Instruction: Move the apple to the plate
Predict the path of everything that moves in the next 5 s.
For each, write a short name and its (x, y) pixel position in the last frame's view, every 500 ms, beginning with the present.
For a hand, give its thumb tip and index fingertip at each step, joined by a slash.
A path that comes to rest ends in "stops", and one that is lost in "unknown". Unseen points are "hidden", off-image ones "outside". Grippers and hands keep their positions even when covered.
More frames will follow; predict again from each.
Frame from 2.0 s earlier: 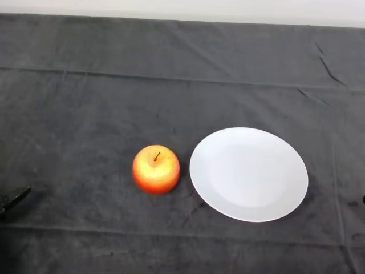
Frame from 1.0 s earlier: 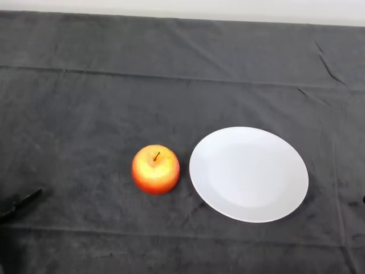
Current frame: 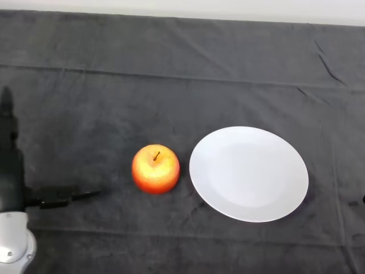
red and yellow apple: (156, 169) (156, 169) (156, 169) (156, 169) (158, 167) (163, 155) (179, 146) (234, 138) (229, 144) (236, 155) (237, 164)
left robot hand: (100, 192)/(6, 88) (127, 212)/(65, 104) (149, 190)/(99, 75) (172, 200)/(133, 89) (190, 192)/(186, 129) (189, 180)/(198, 143) (206, 171)/(214, 135) (258, 167)/(272, 129) (252, 172)/(267, 137) (258, 183)/(272, 149) (260, 194)/(273, 160)

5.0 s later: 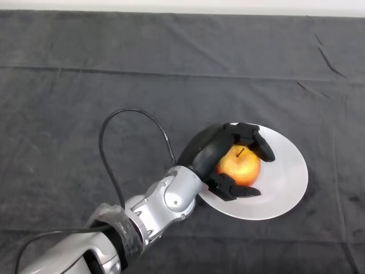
left robot hand: (260, 194)/(273, 160) (258, 203)/(273, 126) (246, 203)/(249, 89) (209, 152)/(192, 27) (151, 144)/(106, 12) (86, 129)/(0, 14) (20, 124)/(0, 23) (24, 135)/(0, 37) (11, 128)/(0, 34) (13, 130)/(0, 35) (17, 134)/(0, 38)

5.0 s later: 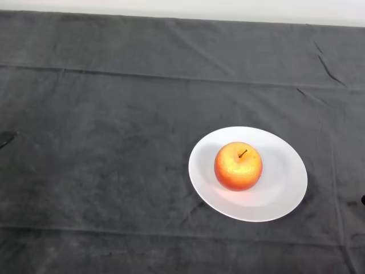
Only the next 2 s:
left robot hand: (17, 134)/(0, 38) (15, 134)/(0, 38) (21, 136)/(0, 40) (24, 137)/(0, 40) (27, 138)/(0, 41)

